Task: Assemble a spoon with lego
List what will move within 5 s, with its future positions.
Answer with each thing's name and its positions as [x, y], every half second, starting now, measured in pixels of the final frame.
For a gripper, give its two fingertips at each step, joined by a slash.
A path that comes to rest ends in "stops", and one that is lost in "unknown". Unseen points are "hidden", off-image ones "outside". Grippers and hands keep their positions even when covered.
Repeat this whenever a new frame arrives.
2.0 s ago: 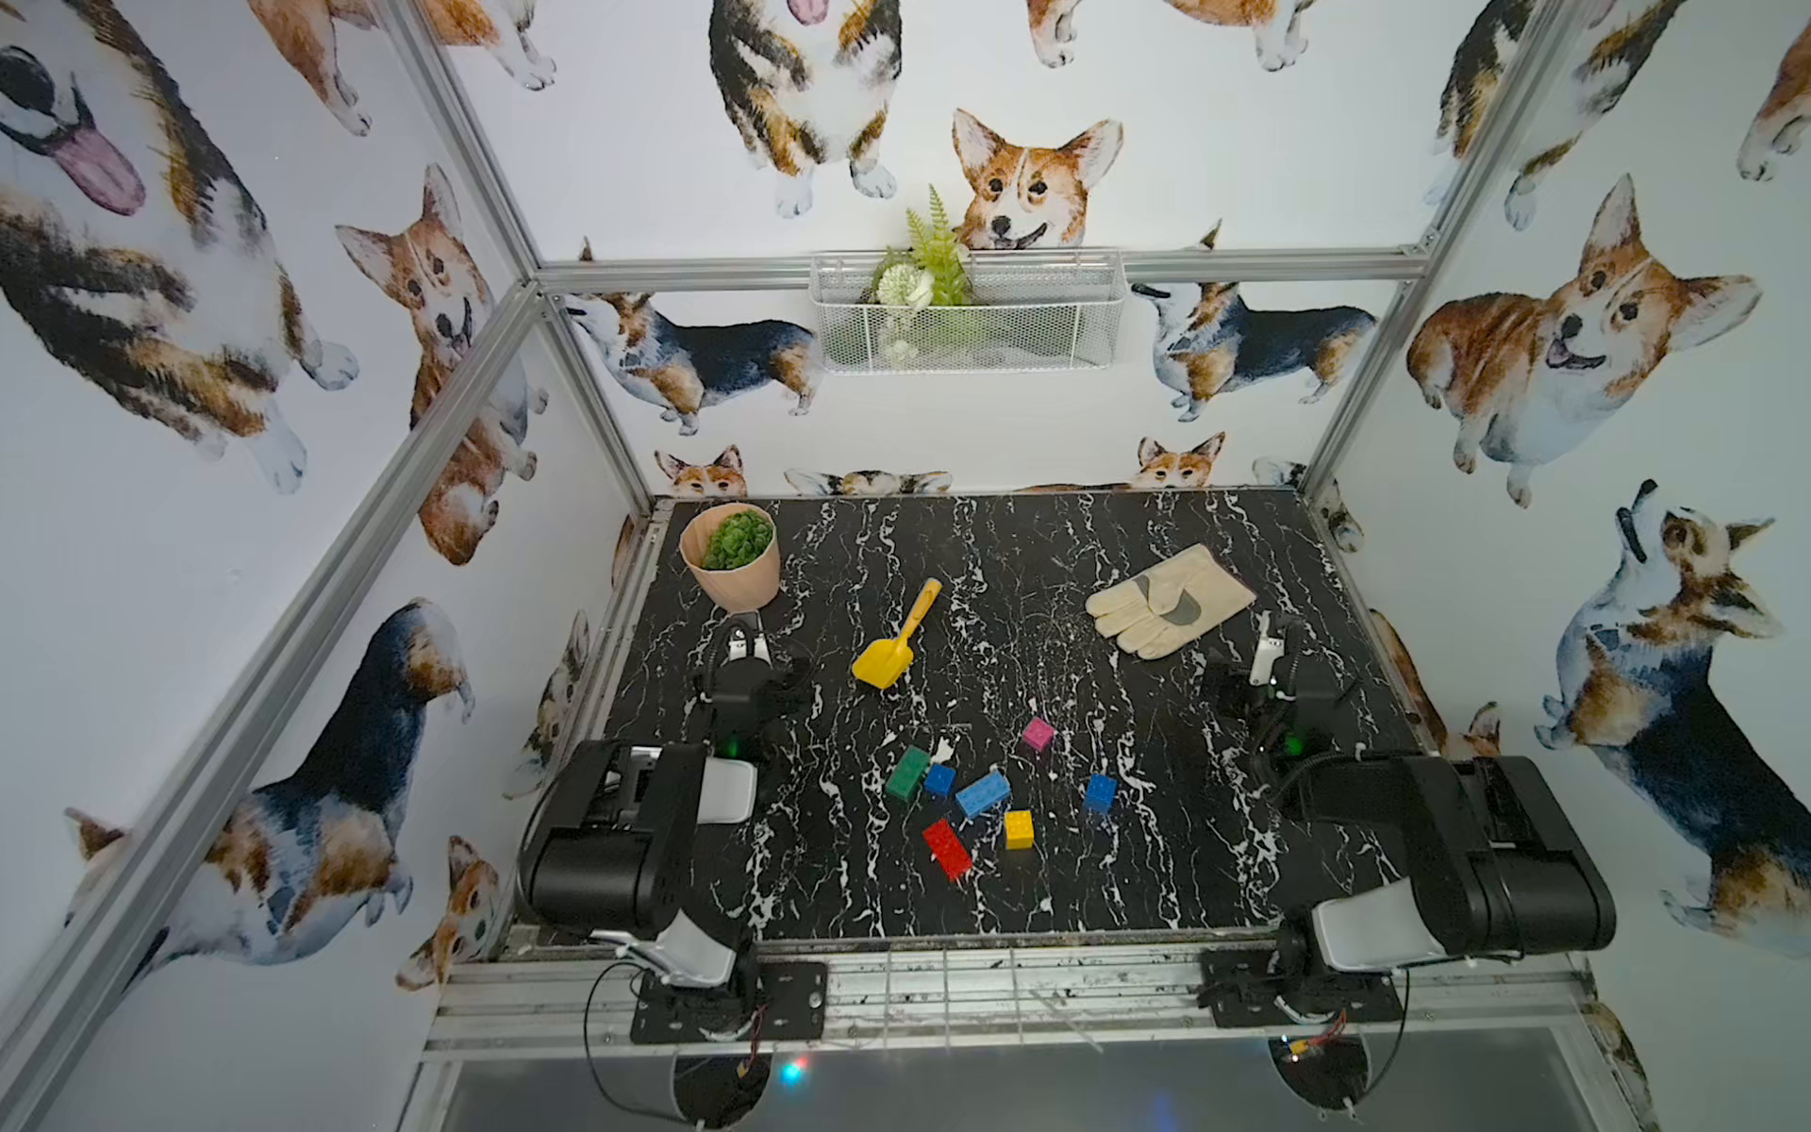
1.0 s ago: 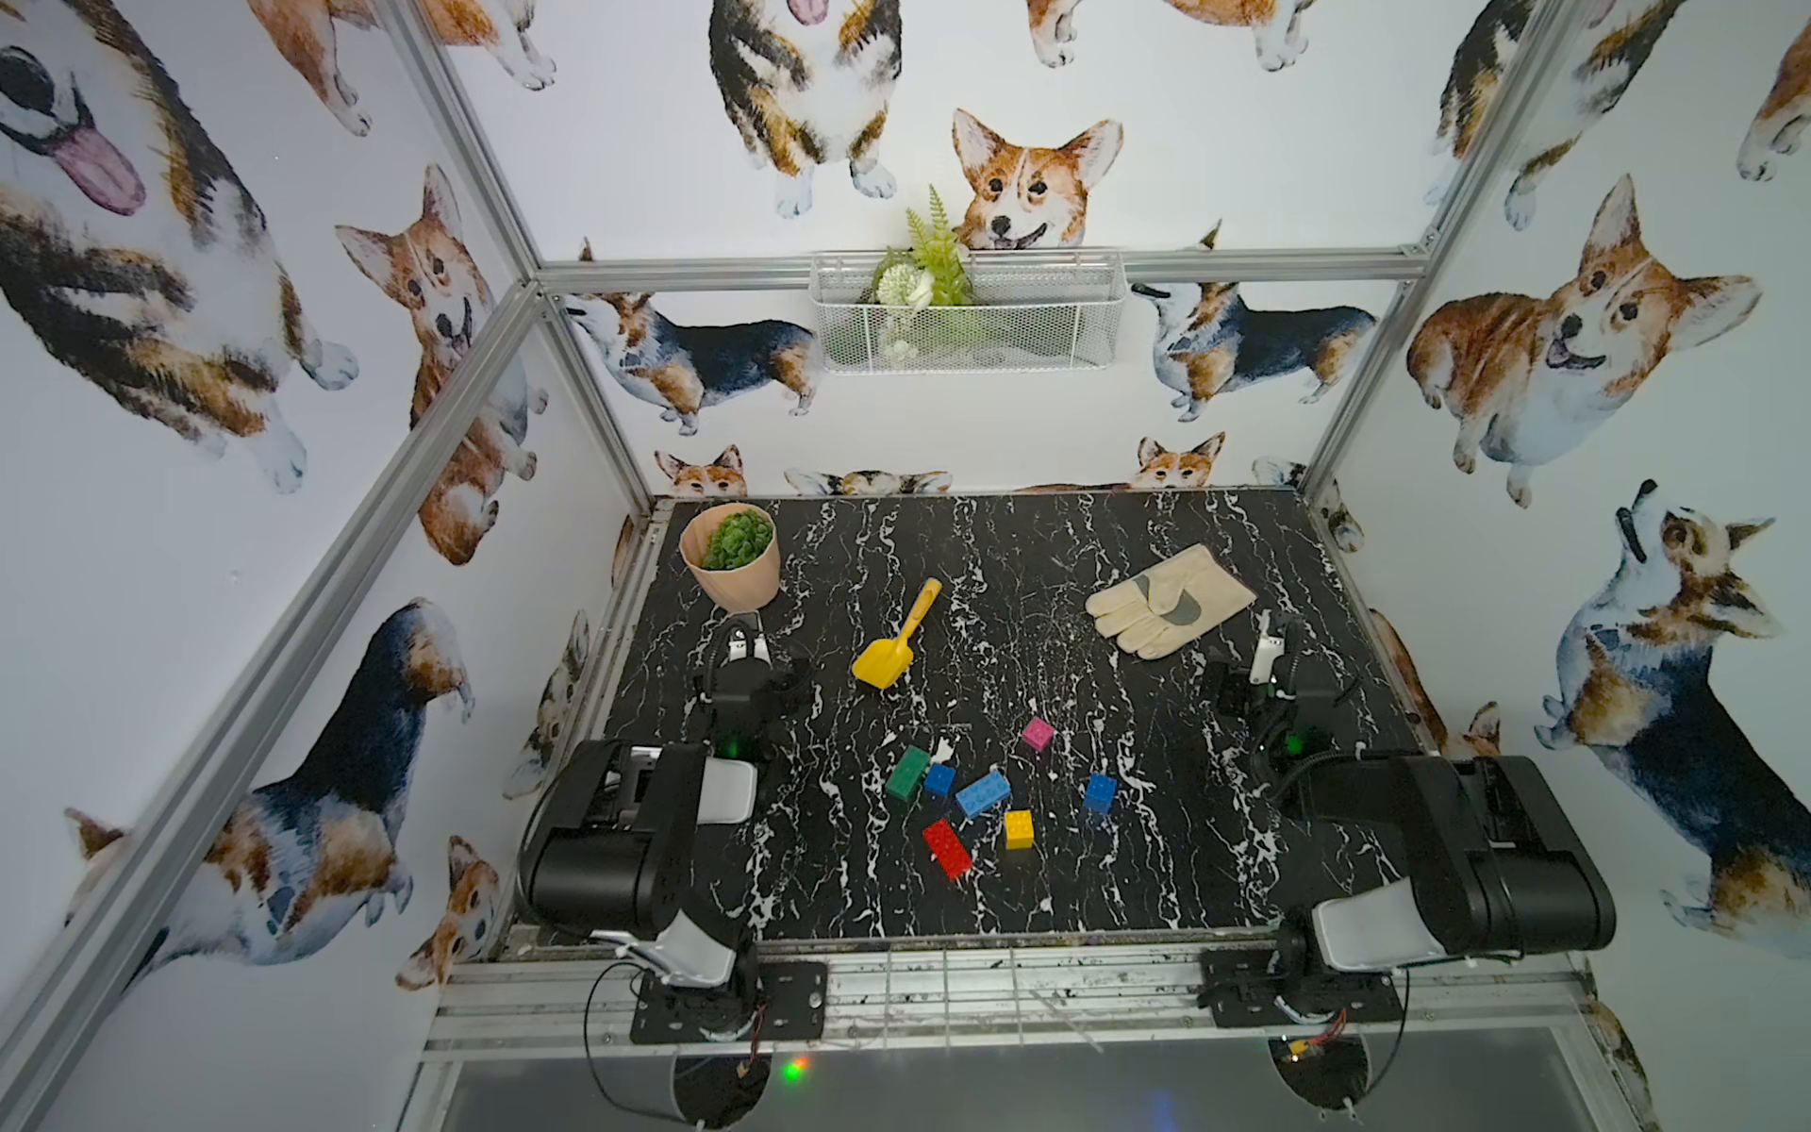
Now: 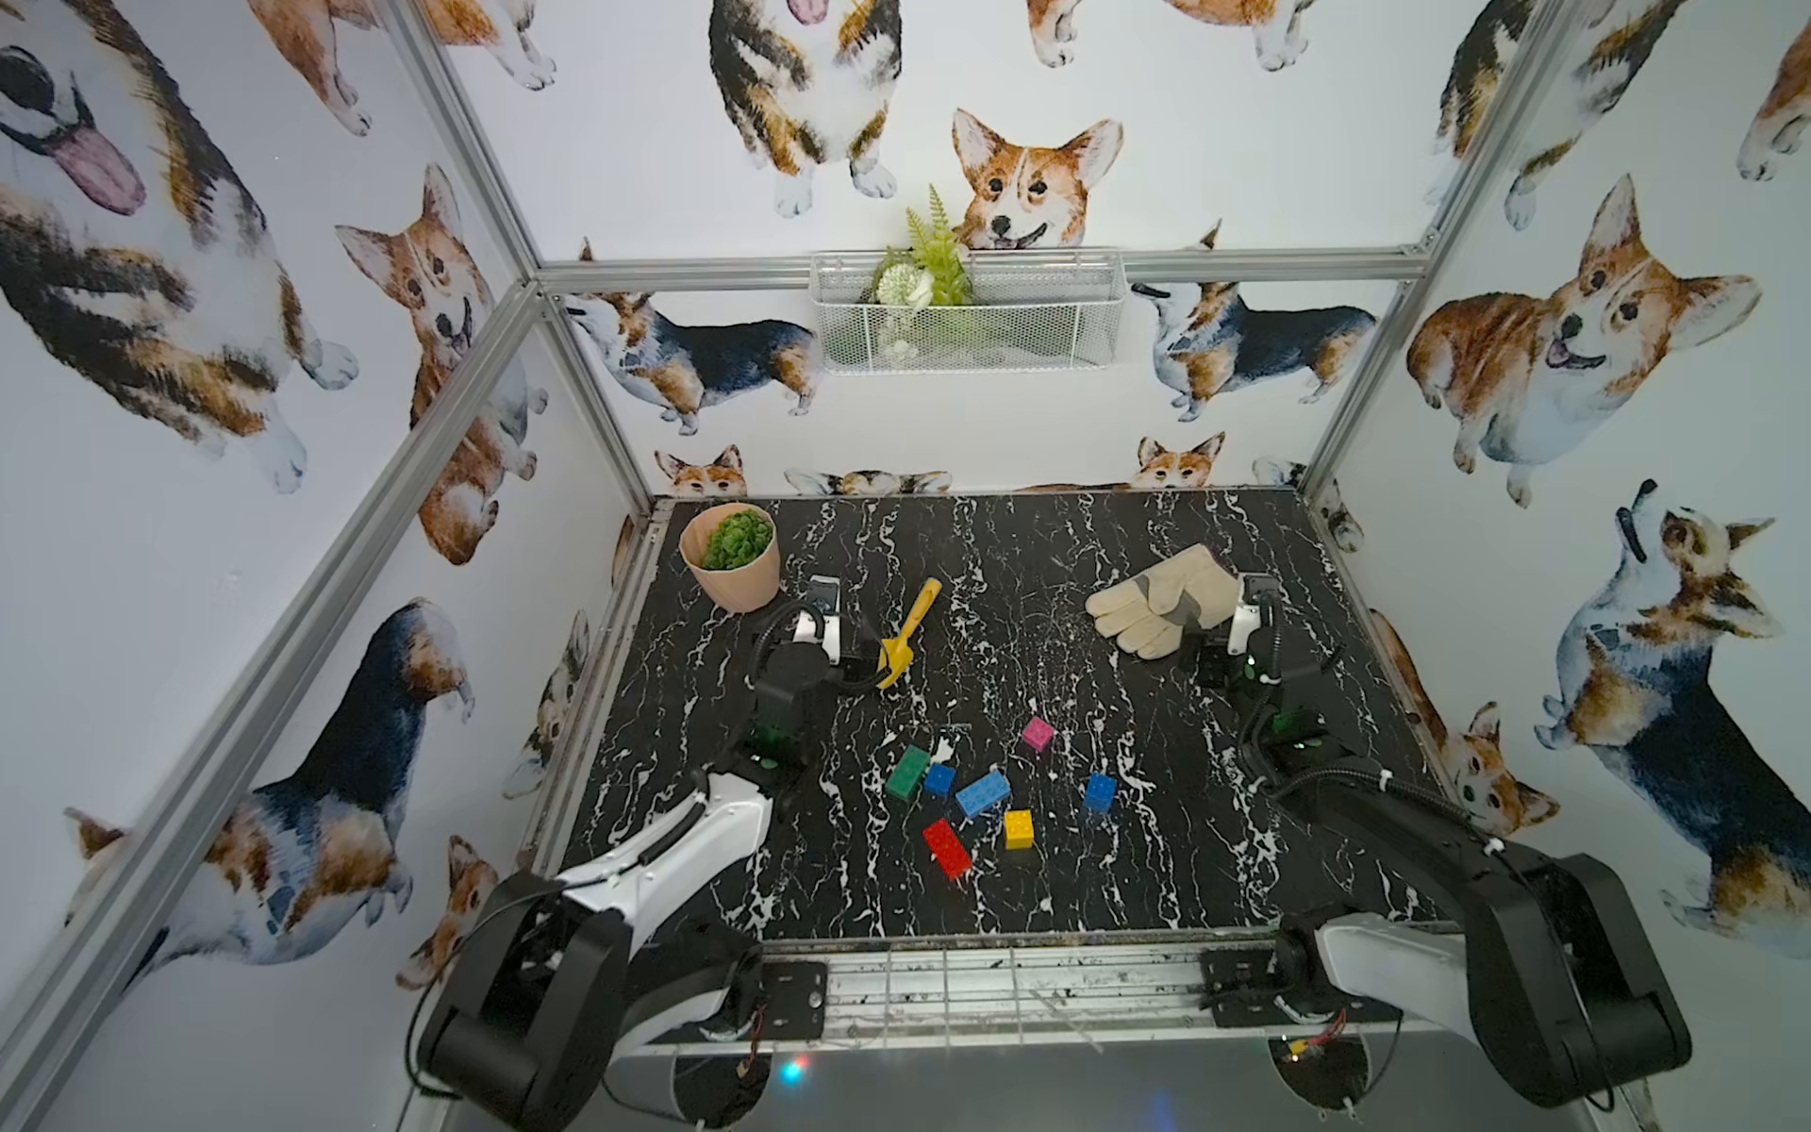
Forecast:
left gripper: [849, 674]/[888, 668] [880, 758]/[911, 734] [905, 832]/[928, 791] [903, 856]/[925, 811] [888, 863]/[908, 821] [880, 869]/[900, 826] [880, 869]/[900, 826] [874, 877]/[894, 835] [865, 884]/[885, 844] stops
right gripper: [1183, 651]/[1222, 648] [1131, 750]/[1171, 747] [1089, 826]/[1128, 824] [1086, 814]/[1121, 814] [1081, 809]/[1112, 809] [1081, 809]/[1112, 809] [1070, 801]/[1101, 801] [1027, 821]/[1058, 819] [1002, 841]/[1033, 838] stops

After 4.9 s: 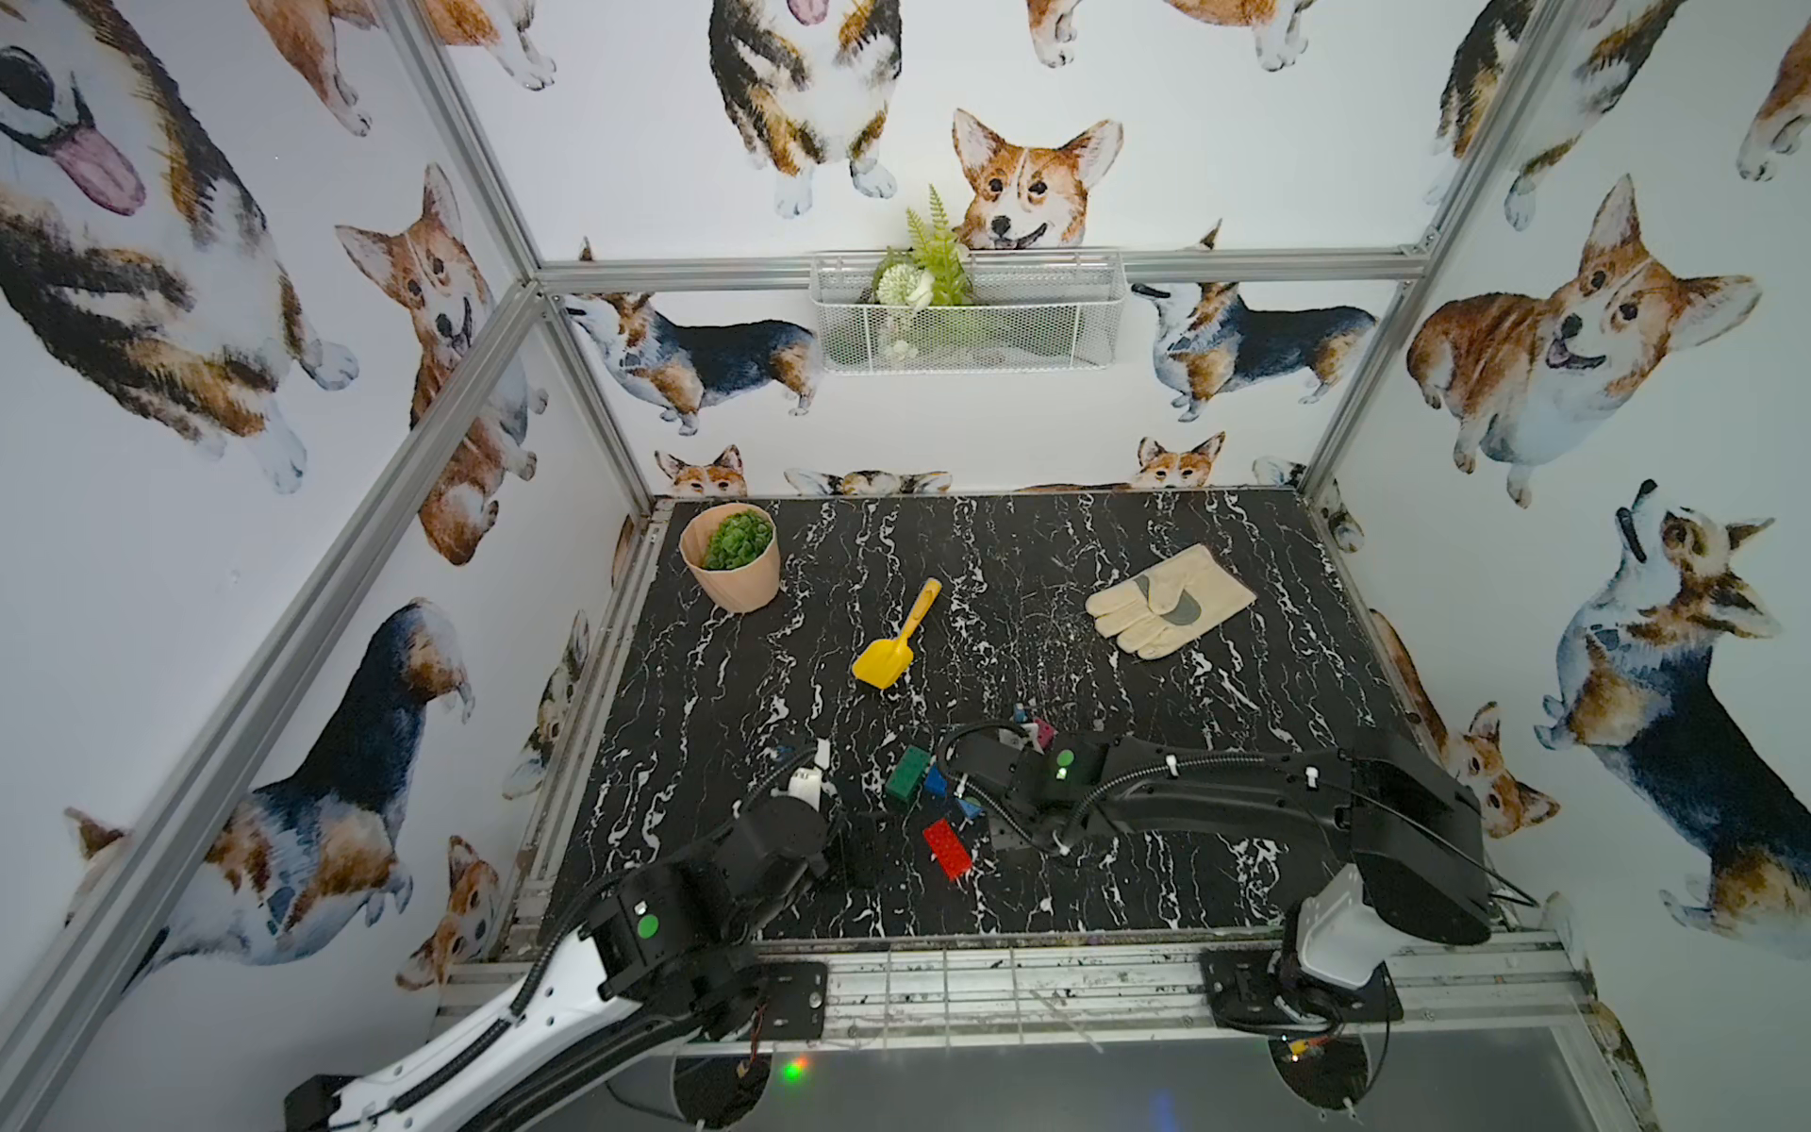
right gripper: [1002, 843]/[1033, 841] [1044, 834]/[1075, 834] [1082, 826]/[1114, 830] [1090, 825]/[1121, 830] [1050, 801]/[1089, 800] [971, 801]/[1007, 790] [971, 808]/[1005, 792] [969, 811]/[1001, 792] stops

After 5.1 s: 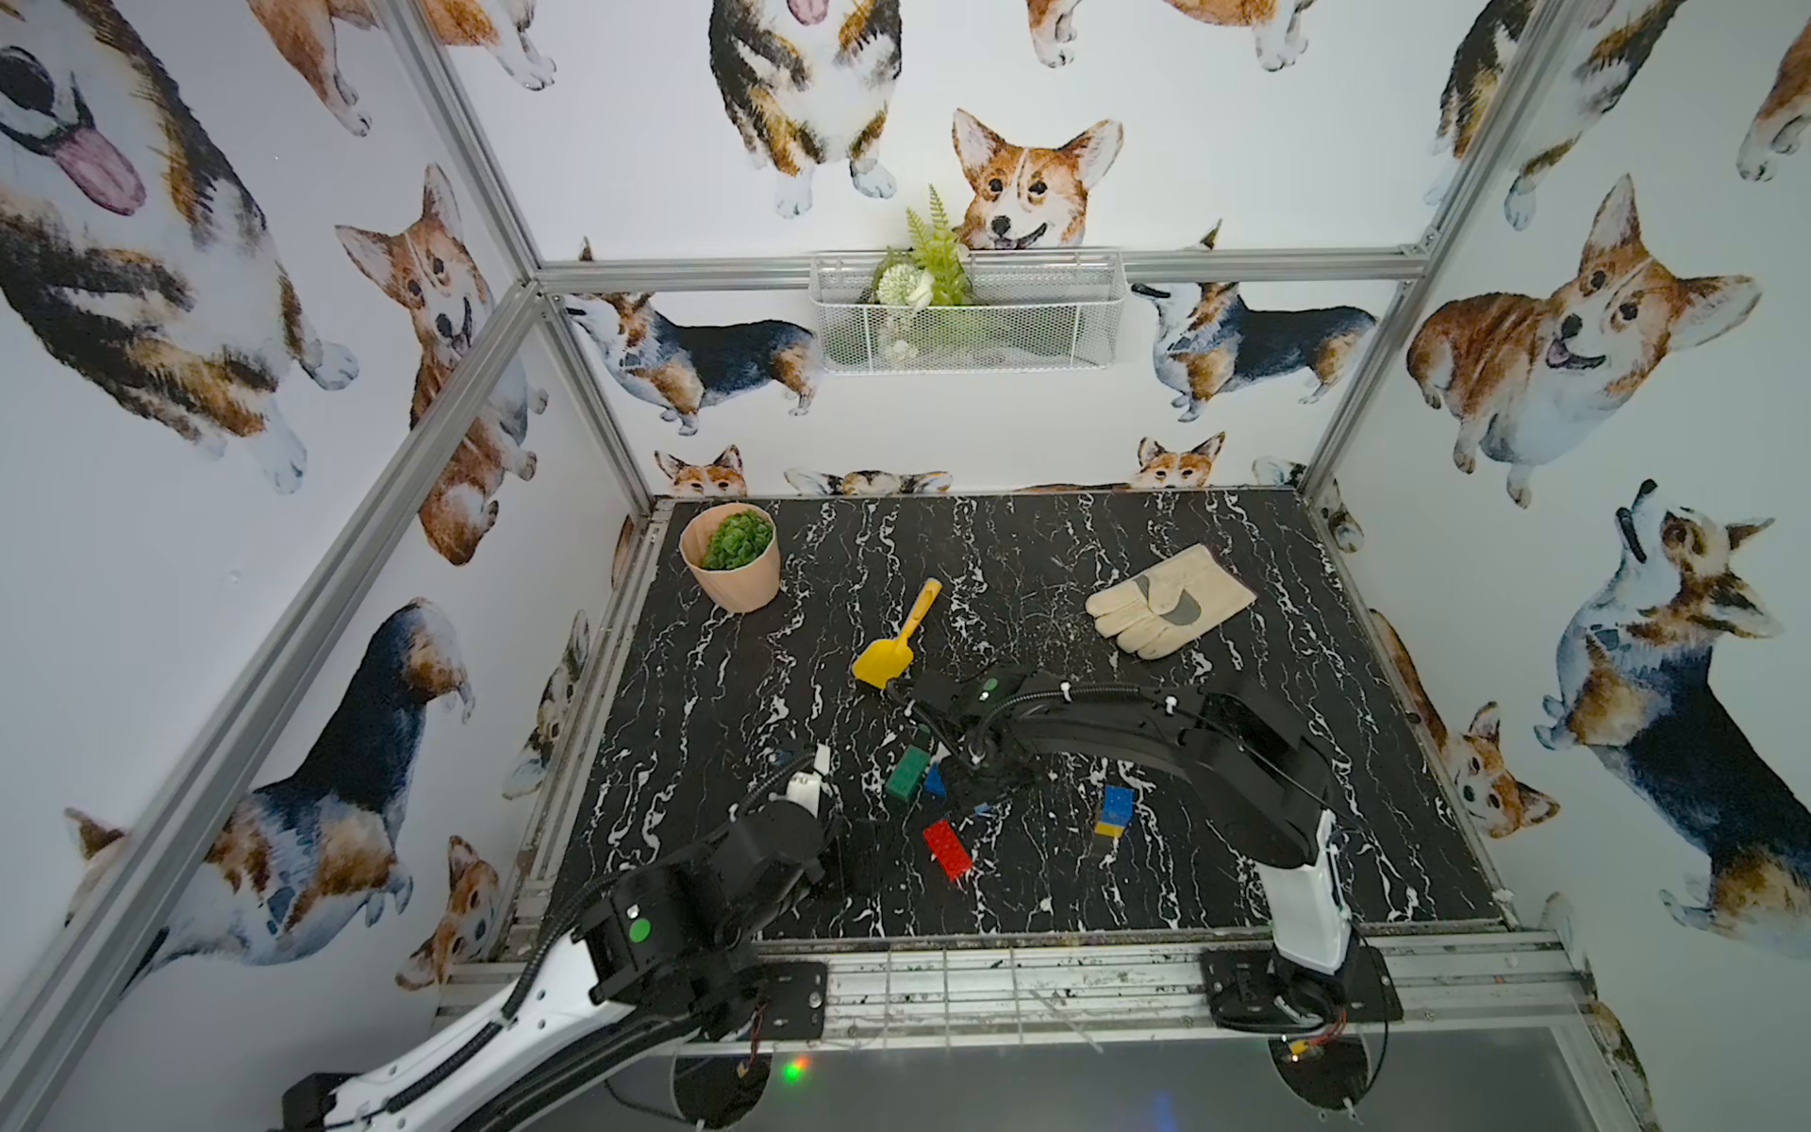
right gripper: [968, 807]/[990, 787] [1010, 787]/[1036, 775] [1110, 805]/[1136, 791] [1112, 801]/[1137, 787] [1112, 807]/[1137, 792] [1112, 807]/[1137, 792] [1111, 807]/[1136, 792] stops

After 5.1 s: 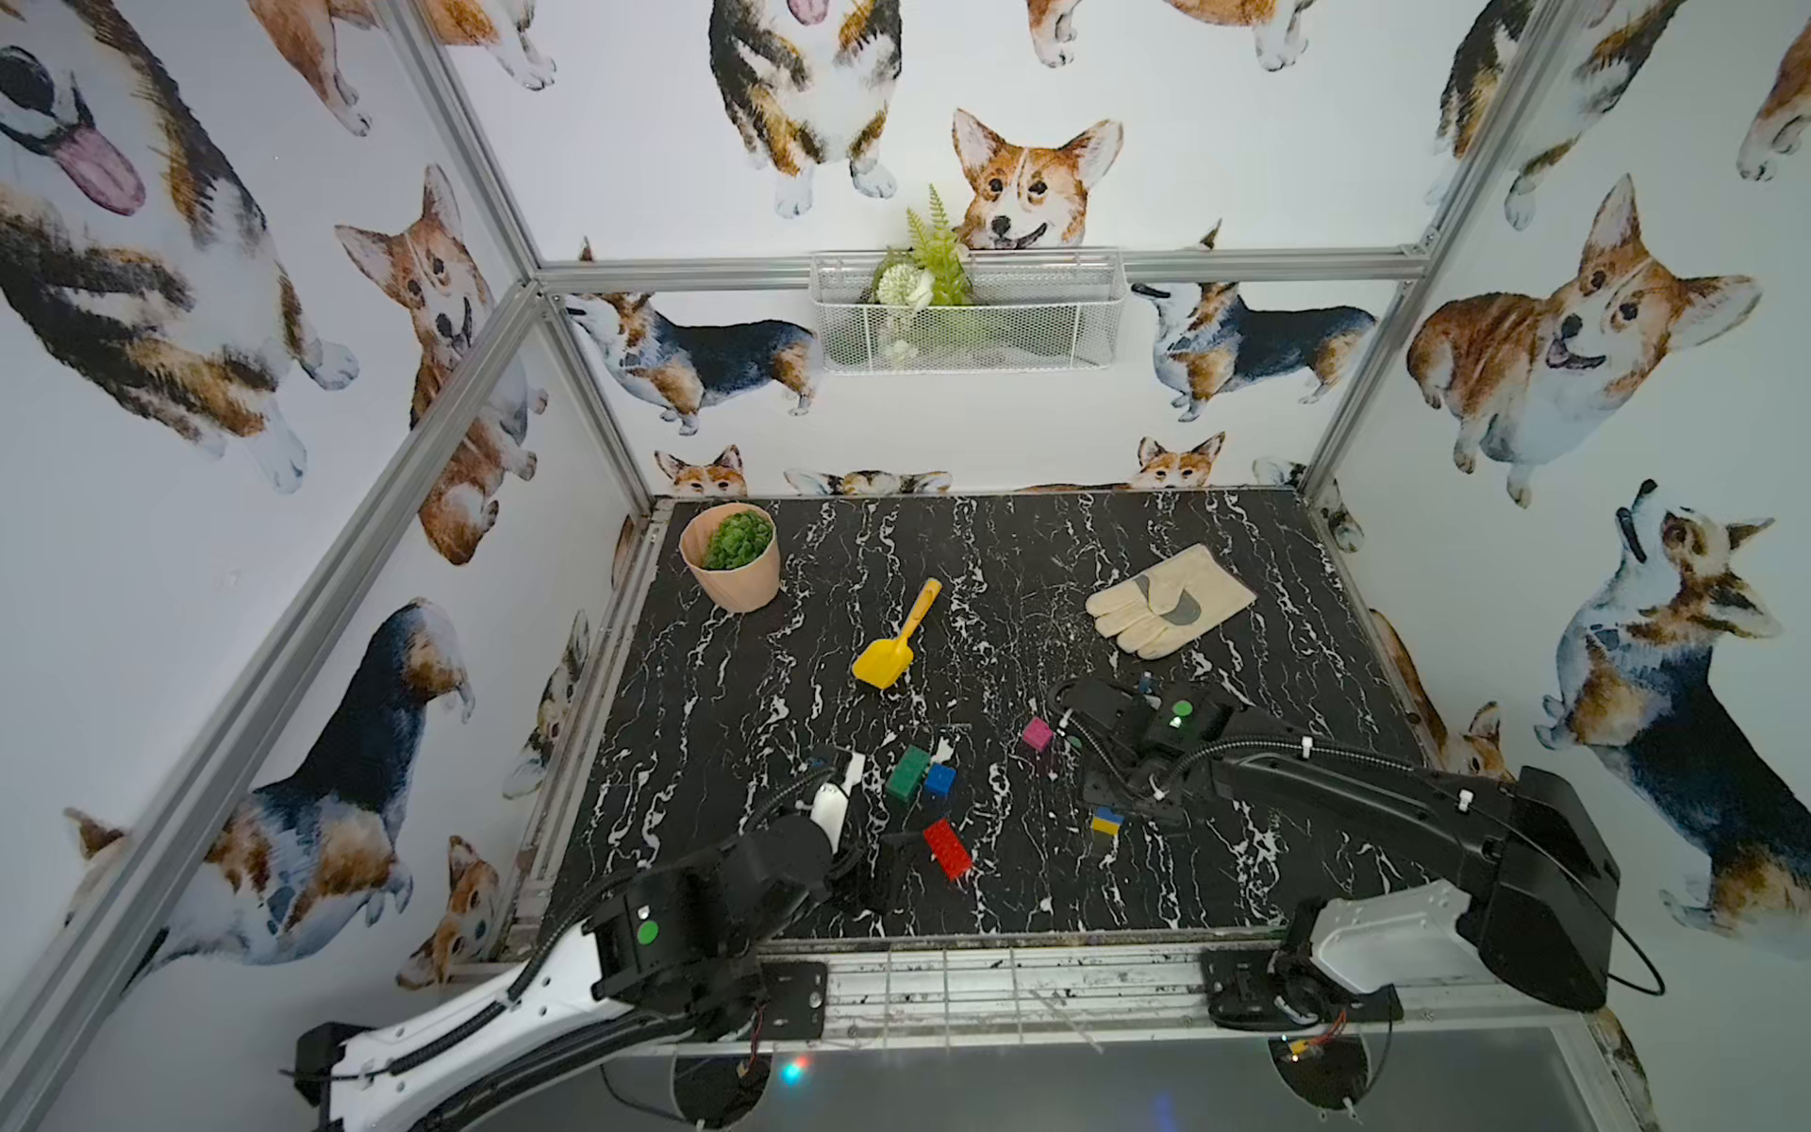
left gripper: [877, 908]/[897, 860] [877, 912]/[896, 864] [874, 914]/[894, 866] [874, 917]/[894, 869] [872, 917]/[891, 869] [872, 917]/[891, 869] [872, 917]/[892, 869] [886, 919]/[905, 871] [932, 918]/[951, 869] [877, 868]/[894, 821] [774, 851]/[785, 798]
right gripper: [1098, 809]/[1126, 798] [1098, 812]/[1126, 801] [1098, 812]/[1126, 801] [1098, 809]/[1126, 798] [1095, 809]/[1123, 798] [1097, 809]/[1125, 798] [1098, 809]/[1128, 797] [1102, 796]/[1136, 784] [1108, 766]/[1142, 749] [1046, 820]/[1079, 796] [938, 848]/[976, 829]

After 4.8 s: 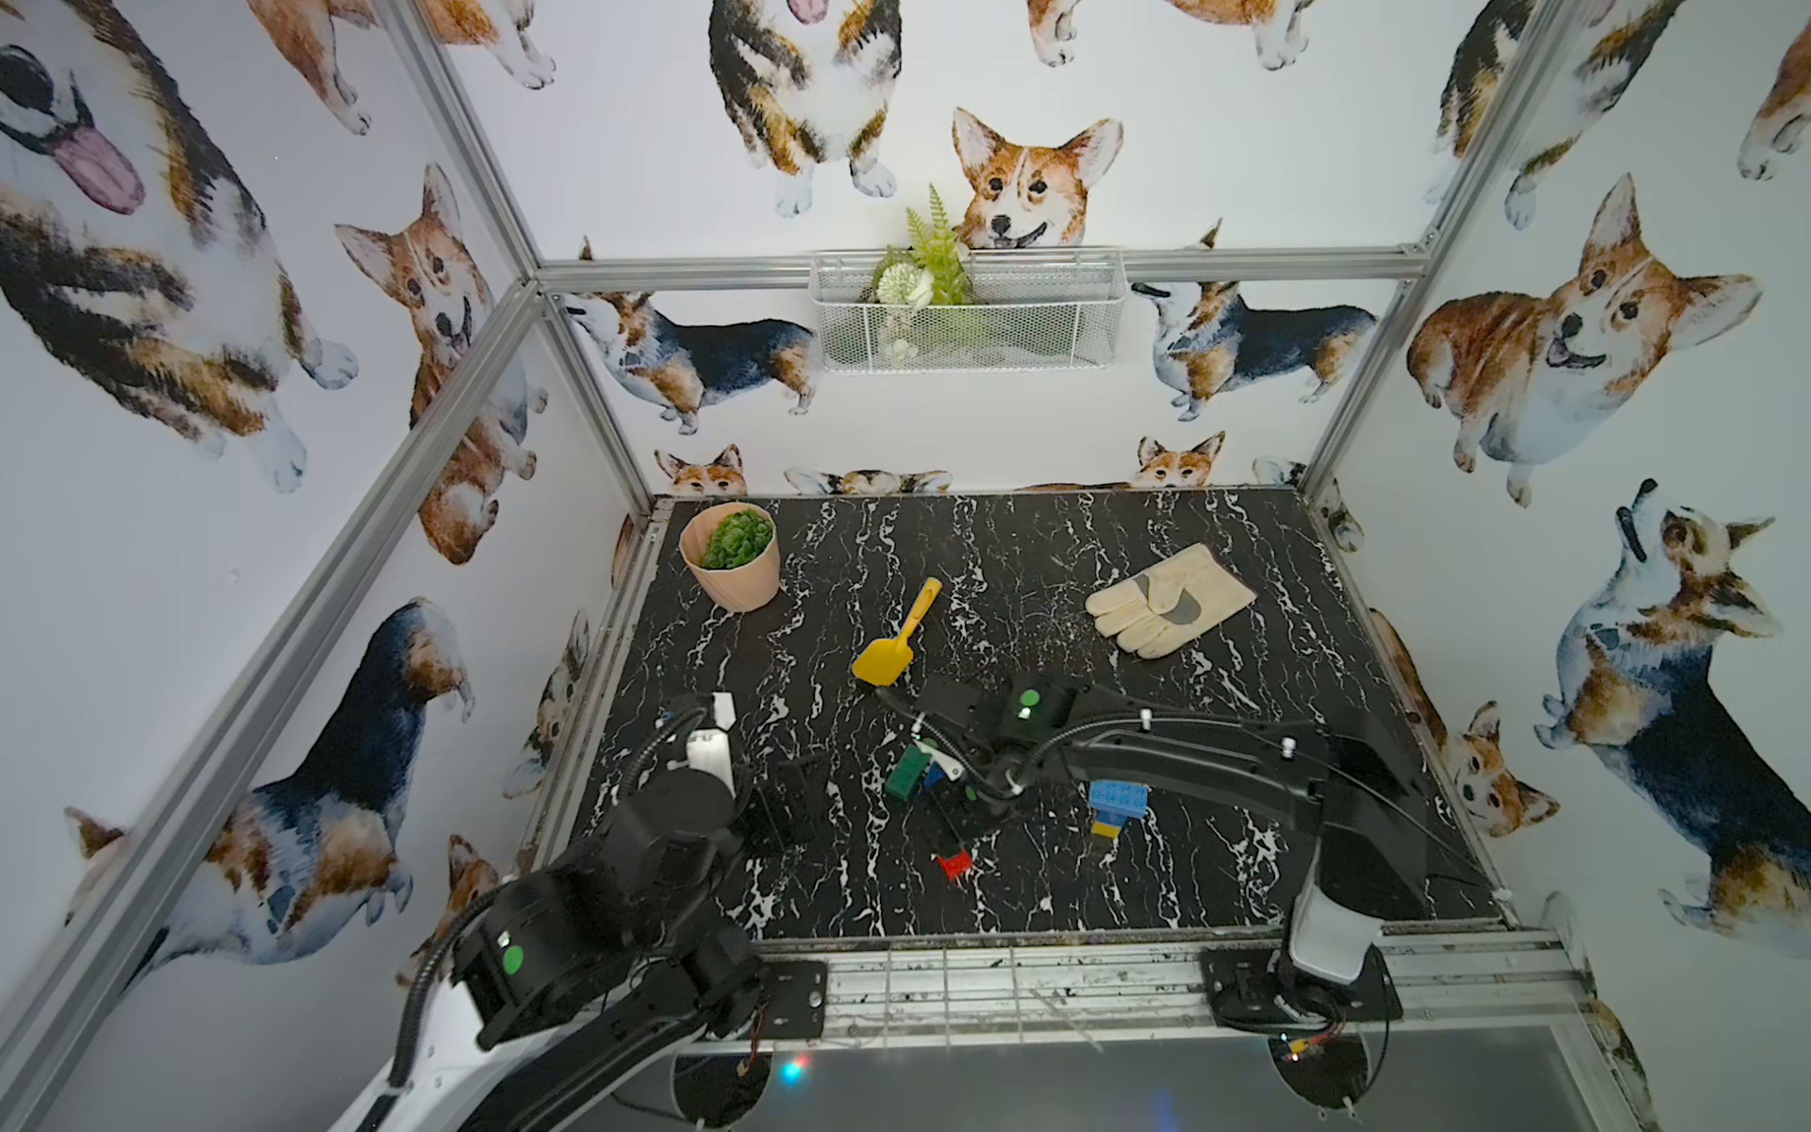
long red lego brick: [948, 849] [948, 849] [951, 852] [953, 849] [954, 843] hidden [1109, 770] stops
left gripper: [787, 841]/[795, 787] [755, 867]/[769, 816] [774, 864]/[788, 810] [804, 853]/[813, 796] [809, 852]/[818, 795] [851, 854]/[863, 798] [917, 852]/[937, 804] stops
right gripper: [942, 843]/[979, 824] [932, 854]/[971, 837] [936, 863]/[968, 843] [939, 861]/[968, 841] [940, 855]/[968, 835] [1044, 793]/[1069, 770] [1126, 804]/[1137, 775] stops

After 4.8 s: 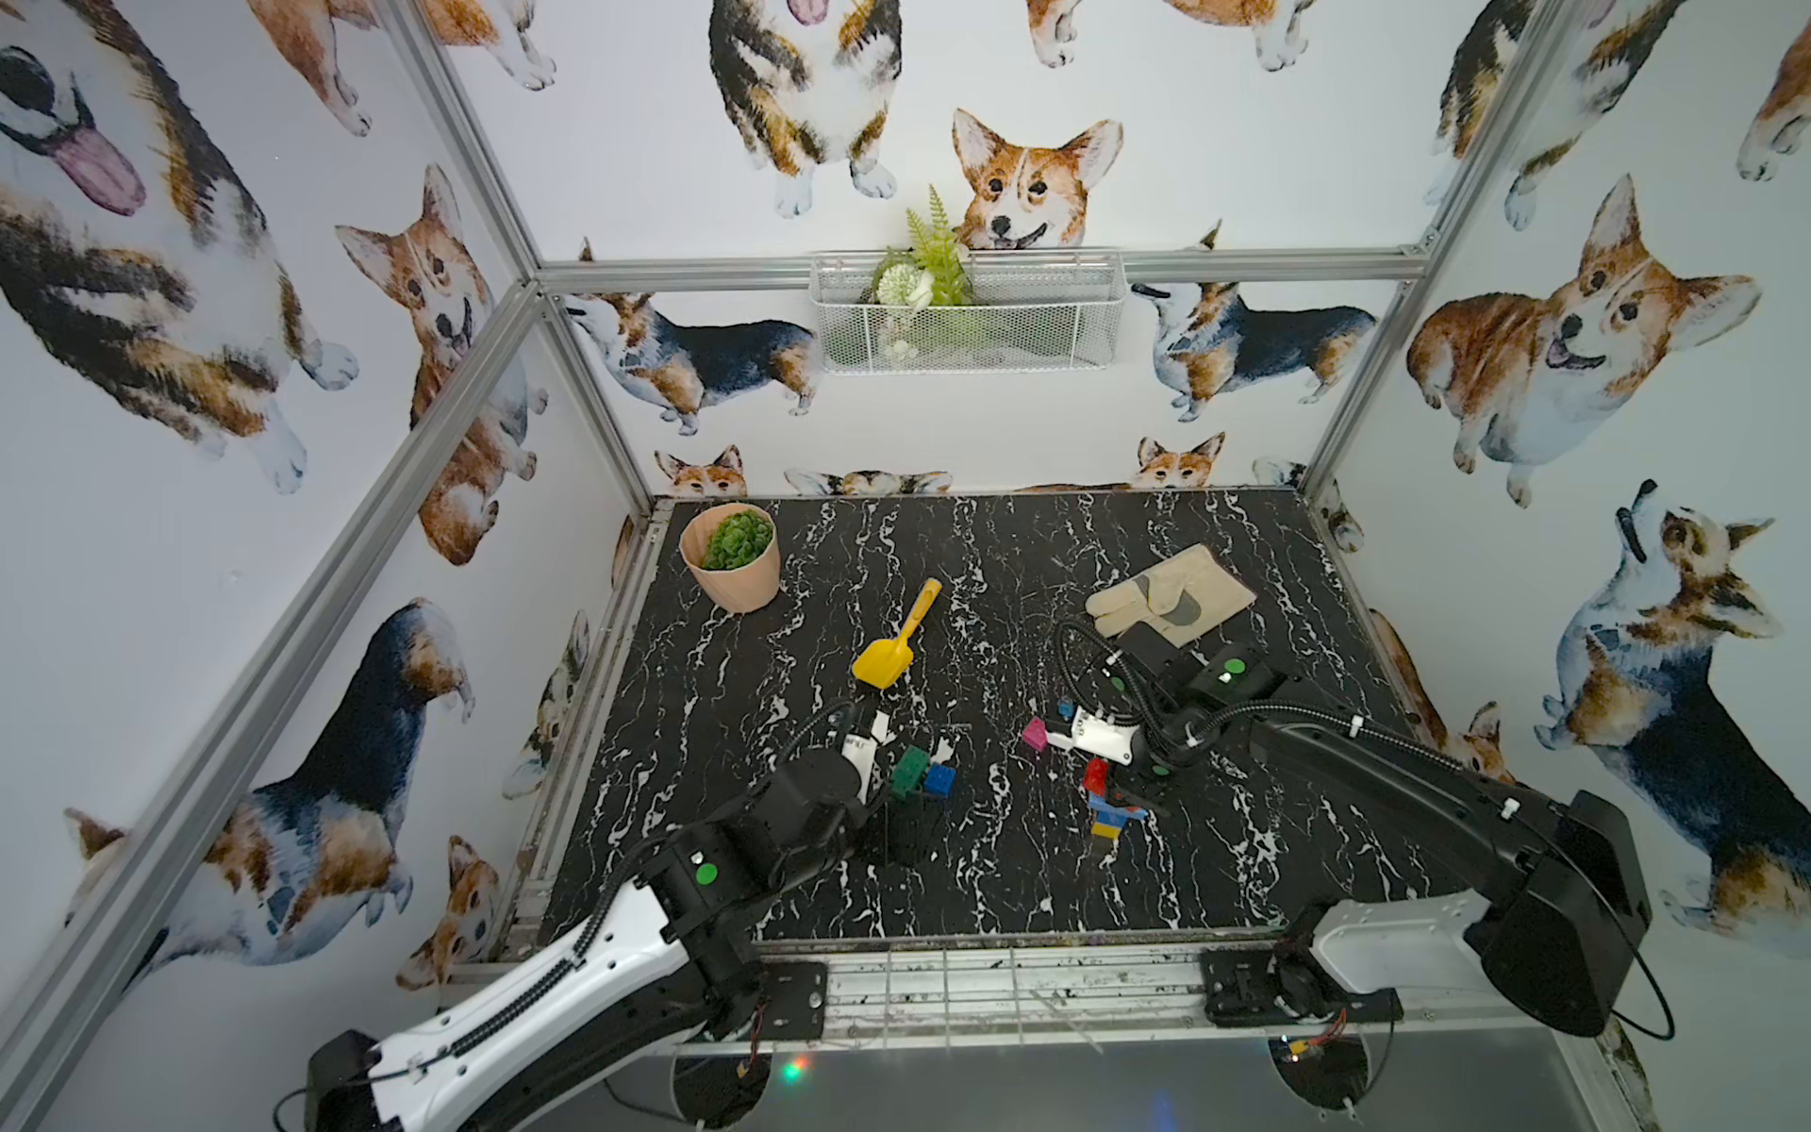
small blue lego brick: [1106, 815] [1106, 815] [1106, 813] [1106, 812] [1106, 812] [1106, 812] [1106, 812] [1099, 803] [1073, 786] [1041, 778] [1014, 780]
yellow lego brick: [1106, 826] [1106, 826] [1105, 825] [1104, 824] [1104, 824] [1104, 824] [1104, 824] [1095, 814] [1069, 797] [1038, 790] [1011, 791]
long light blue lego brick: [1118, 804] [1118, 804] [1118, 804] [1118, 804] [1118, 804] [1118, 804] [1118, 804] [1110, 793] [1081, 773] [1045, 764] [1017, 766]
long red lego brick: [1109, 784] [1107, 780] [1106, 780] [1106, 781] [1105, 783] [1102, 784] [1101, 784] [1095, 772] [1062, 754] [1027, 748] [1006, 752]
left gripper: [920, 857]/[940, 809] [916, 860]/[935, 811] [911, 862]/[930, 814] [907, 863]/[926, 815] [902, 865]/[922, 817] [897, 867]/[917, 819] stops
right gripper: [1118, 804]/[1129, 778] [1118, 798]/[1129, 772] [1116, 797]/[1127, 771] [1115, 798]/[1126, 773] [1113, 800]/[1125, 774] [1109, 801]/[1122, 775] [1106, 801]/[1121, 775] [1100, 790]/[1116, 765] [1065, 769]/[1085, 747] [1023, 757]/[1046, 737] [995, 757]/[1020, 737]

